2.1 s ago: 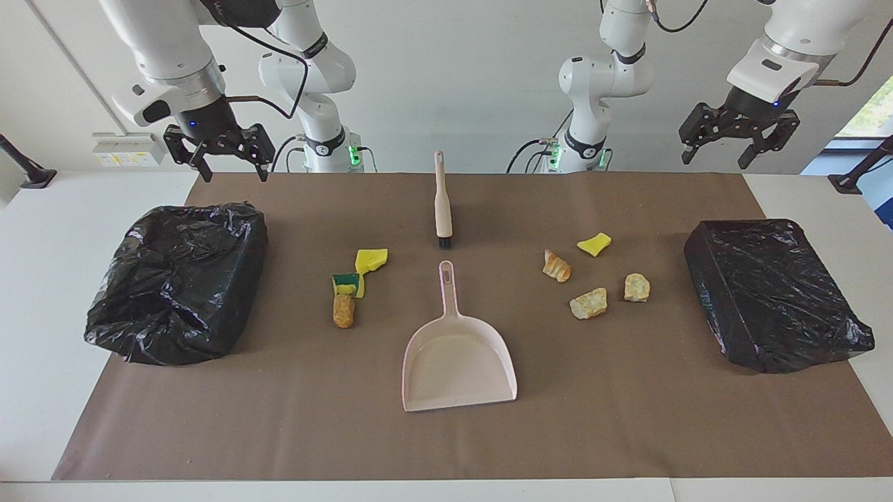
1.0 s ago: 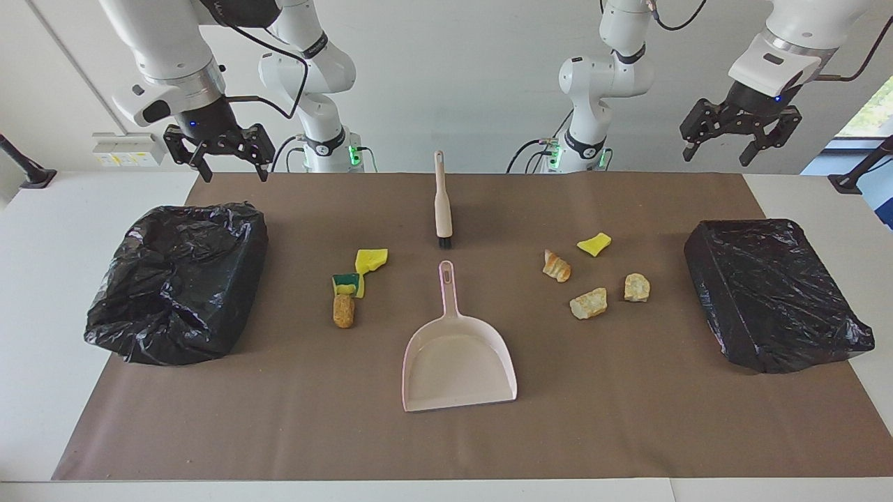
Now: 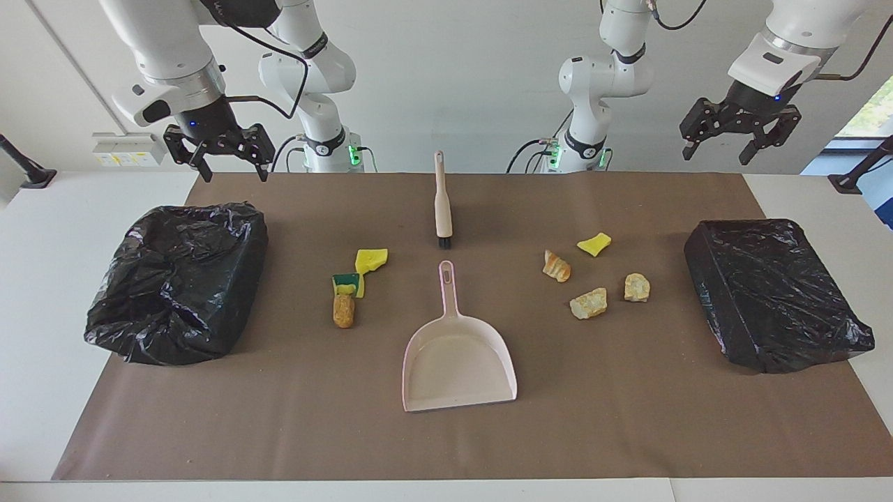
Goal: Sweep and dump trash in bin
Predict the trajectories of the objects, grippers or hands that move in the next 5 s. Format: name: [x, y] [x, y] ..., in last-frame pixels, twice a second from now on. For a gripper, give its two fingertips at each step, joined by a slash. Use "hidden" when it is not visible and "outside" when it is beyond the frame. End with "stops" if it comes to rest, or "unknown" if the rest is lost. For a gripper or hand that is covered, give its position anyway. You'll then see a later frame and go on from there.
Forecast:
robot's left gripper: [689, 157]/[742, 160] [686, 154]/[738, 158] [684, 153]/[737, 157] [667, 151]/[719, 157] [584, 154]/[630, 163] [489, 166]/[528, 172] [435, 177]/[469, 182] [426, 175]/[458, 178] [430, 176]/[456, 177] [431, 176]/[448, 176] [436, 174]/[446, 174]
robot's right gripper: [211, 178]/[263, 178] [211, 178]/[263, 178] [211, 178]/[263, 178] [211, 178]/[263, 178] [216, 176]/[268, 175] [223, 168]/[273, 167] [266, 214]/[313, 212] [329, 259]/[371, 255] [387, 273]/[429, 270] [419, 290]/[458, 284] [421, 301]/[461, 295]

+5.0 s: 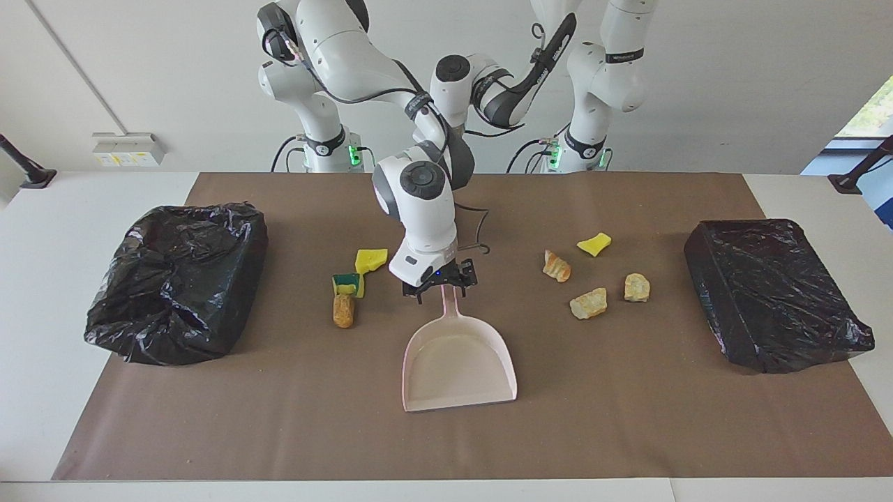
pink dustpan: [458, 354] [458, 354] [459, 352] [468, 337] [453, 273] [464, 251] [480, 257] [491, 257] stops
beige hand brush: hidden hidden [505, 221] [585, 249] [627, 238] [615, 234] [589, 244] [550, 248] [522, 242] [548, 249] [591, 265]
small croissant: [557, 265] [557, 265] [557, 265] [557, 265] [557, 265] [557, 265] [552, 265] [526, 261] [494, 250] stops
yellow sponge wedge with green backing: [594, 244] [594, 244] [594, 244] [594, 244] [594, 244] [588, 245] [565, 246] [538, 247] [526, 248] [531, 262] [532, 278]
robot's left gripper: [436, 174]/[446, 174] [447, 174]/[455, 173] [486, 188]/[494, 186] [558, 215]/[567, 212] [600, 209]/[608, 205] [595, 203]/[604, 200] [582, 208]/[592, 209] [548, 213]/[557, 215] [518, 202]/[527, 205] [550, 211]/[559, 213] [579, 222]/[589, 224]
robot's right gripper: [421, 301]/[461, 295] [427, 300]/[462, 294] [437, 298]/[449, 296] [429, 292]/[441, 286] [398, 244]/[405, 234] [413, 234]/[416, 223] [432, 243]/[435, 233] [442, 240]/[446, 230] stops

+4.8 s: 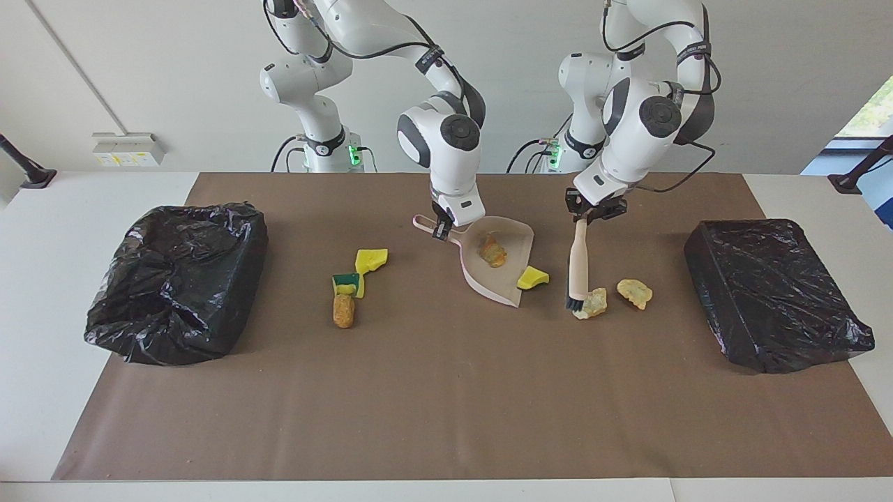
pink dustpan: [491, 257] [491, 257] [491, 257] [491, 257] [491, 257] [491, 257] [491, 257] [489, 254] [488, 254] [488, 254] [464, 258]
beige hand brush: [578, 259] [609, 271] [651, 284] [671, 291] [621, 287] [577, 273] [540, 258] [522, 251] [520, 248] [520, 248] [553, 248]
small croissant: [493, 250] [493, 250] [493, 250] [493, 250] [493, 250] [493, 250] [491, 251] [483, 241] [481, 238] [481, 240] [457, 241]
yellow sponge wedge with green backing: [532, 278] [532, 278] [532, 278] [532, 278] [532, 278] [527, 276] [497, 266] [483, 261] [480, 259] [480, 261] [455, 265]
oblong pale bread chunk: [589, 303] [589, 303] [589, 303] [589, 303] [585, 301] [549, 288] [517, 273] [499, 267] [495, 265] [495, 266] [479, 272]
rounded pale bread chunk: [635, 293] [635, 293] [635, 293] [635, 293] [600, 282] [557, 266] [524, 251] [508, 244] [505, 243] [505, 243] [485, 247]
robot's left gripper: [575, 220]/[585, 222] [604, 231]/[614, 233] [653, 250]/[664, 250] [661, 250]/[672, 252] [621, 247]/[632, 249] [570, 229]/[579, 233] [539, 217]/[548, 221] [530, 213]/[539, 217] [532, 210]/[541, 214] [550, 207]/[559, 210] [558, 208]/[568, 211]
robot's right gripper: [442, 240]/[446, 230] [442, 240]/[446, 230] [442, 240]/[446, 230] [442, 240]/[446, 230] [442, 240]/[446, 230] [442, 240]/[446, 230] [442, 240]/[446, 230] [440, 241]/[444, 231] [440, 241]/[444, 231] [433, 242]/[437, 232] [396, 240]/[401, 230]

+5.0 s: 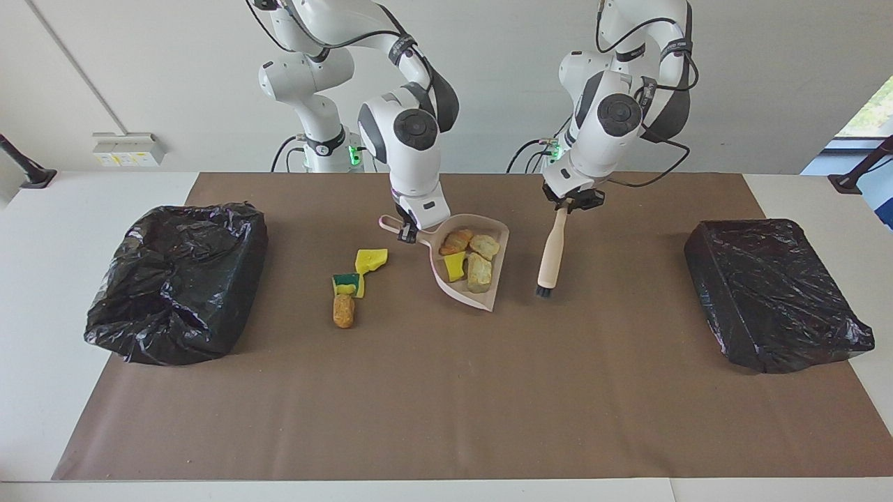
pink dustpan: [463, 258] [421, 260] [250, 257] [158, 239] [149, 245] [146, 230] [140, 218] [126, 214] [148, 213] [248, 231] [341, 258]
beige hand brush: [554, 248] [549, 246] [489, 213] [470, 202] stops
small croissant: [456, 241] [416, 245] [255, 238] [165, 222] [189, 233] [203, 233] [204, 234] [199, 238] stops
yellow sponge wedge with green backing: [455, 265] [411, 269] [237, 265] [150, 246] [169, 256] [182, 247] [181, 241] [179, 248] [190, 250] [205, 256] [215, 261]
oblong pale bread chunk: [479, 272] [436, 279] [256, 276] [176, 257] [196, 268] [208, 267] [202, 268] stops
rounded pale bread chunk: [484, 247] [448, 251] [282, 250] [198, 232] [212, 246] [222, 248] stops
robot's left gripper: [558, 208]/[567, 211] [529, 197]/[539, 198] [476, 176]/[485, 177] [463, 170]/[471, 170] [462, 170]/[471, 170] [465, 184]/[491, 184] [510, 207]/[549, 211] [597, 199]/[644, 205] [682, 169]/[736, 174] [722, 161]/[775, 164] [721, 162]/[776, 165]
robot's right gripper: [396, 240]/[401, 230] [303, 232]/[313, 221] [161, 220]/[172, 210] [79, 204]/[90, 193] [76, 231]/[80, 218] [76, 218]/[78, 204] [74, 184]/[79, 170] [64, 177]/[70, 163] [121, 153]/[130, 141] [205, 169]/[217, 162] [308, 199]/[321, 194]

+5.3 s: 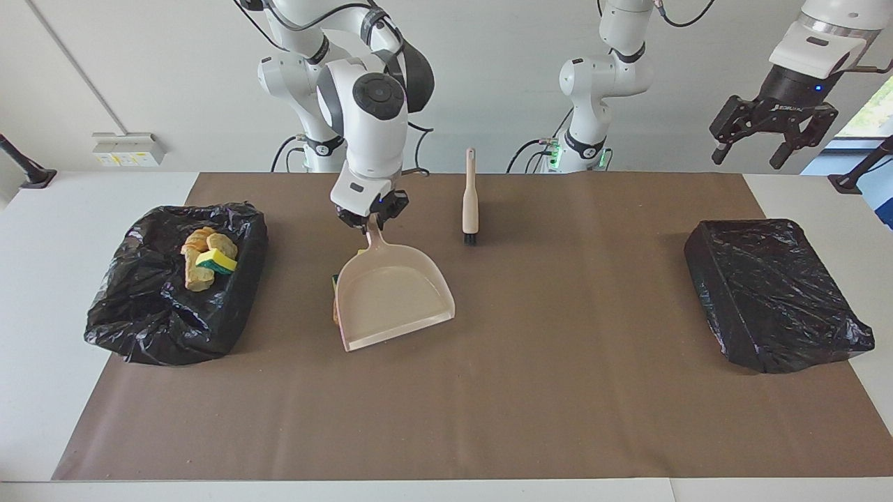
pink dustpan: [389, 289] [446, 346] [477, 363] [481, 360] [484, 358] [484, 358] [484, 358] [484, 358] [484, 358] [484, 358] [491, 349]
beige hand brush: [470, 201] [470, 201] hidden hidden hidden [470, 201] [470, 201] [470, 201] [459, 202] [431, 206] [376, 236]
robot's left gripper: [720, 161]/[774, 165] [717, 160]/[772, 164] [716, 156]/[769, 160] [713, 155]/[767, 159] [700, 156]/[754, 162] [611, 217]/[664, 230] [521, 258]/[565, 273] [476, 287]/[516, 296] [469, 296]/[502, 303] [482, 306]/[496, 309] [501, 305]/[514, 309]
robot's right gripper: [363, 231]/[377, 228] [441, 285]/[455, 284] [474, 301]/[488, 301] [476, 299]/[496, 299] [456, 230]/[496, 230] [459, 186]/[494, 184] [453, 173]/[484, 172] [463, 173]/[475, 173] [447, 172]/[456, 172] [379, 187]/[389, 188] [323, 214]/[333, 214]

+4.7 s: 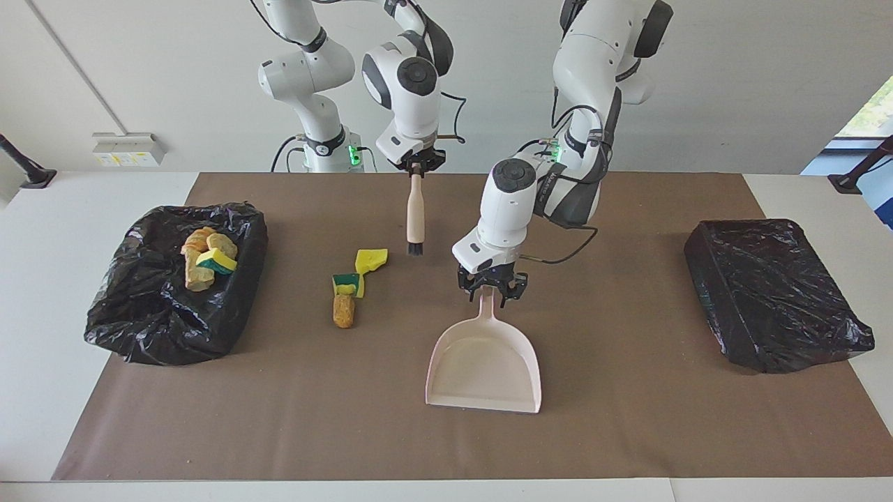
pink dustpan: [484, 358] [495, 343] [503, 315] [501, 302] [498, 294] [499, 293] [498, 279] stops
beige hand brush: [416, 209] [349, 254] [338, 280] [378, 275] [409, 260] [378, 263] [400, 262] [440, 249] [430, 231] [379, 217] [417, 238]
yellow sponge piece: [371, 259] [371, 259] [373, 258] [385, 252] [388, 252] [388, 252] [389, 247] [395, 254] [398, 258] [399, 258] [429, 265]
green and yellow sponge piece: [347, 284] [347, 284] [356, 284] [398, 278] [434, 267] [431, 273] [433, 273] [473, 272] [495, 271] stops
golden brown nugget: [343, 311] [343, 311] [355, 310] [398, 302] [439, 295] [442, 294] [444, 293] [481, 291] [502, 291] stops
robot's left gripper: [485, 307]/[498, 310] [521, 291]/[533, 297] [544, 274]/[551, 284] [543, 271]/[550, 281] [546, 273]/[550, 284] [546, 274]/[551, 285] [544, 262]/[547, 273] stops
robot's right gripper: [350, 198]/[360, 199] [316, 228]/[326, 229] [331, 242]/[341, 242] [371, 237]/[381, 236] [397, 220]/[406, 216] [361, 224]/[371, 220] [395, 225]/[404, 224] [452, 212]/[461, 210] [408, 189]/[418, 188] [371, 183]/[380, 183] [415, 204]/[424, 203]

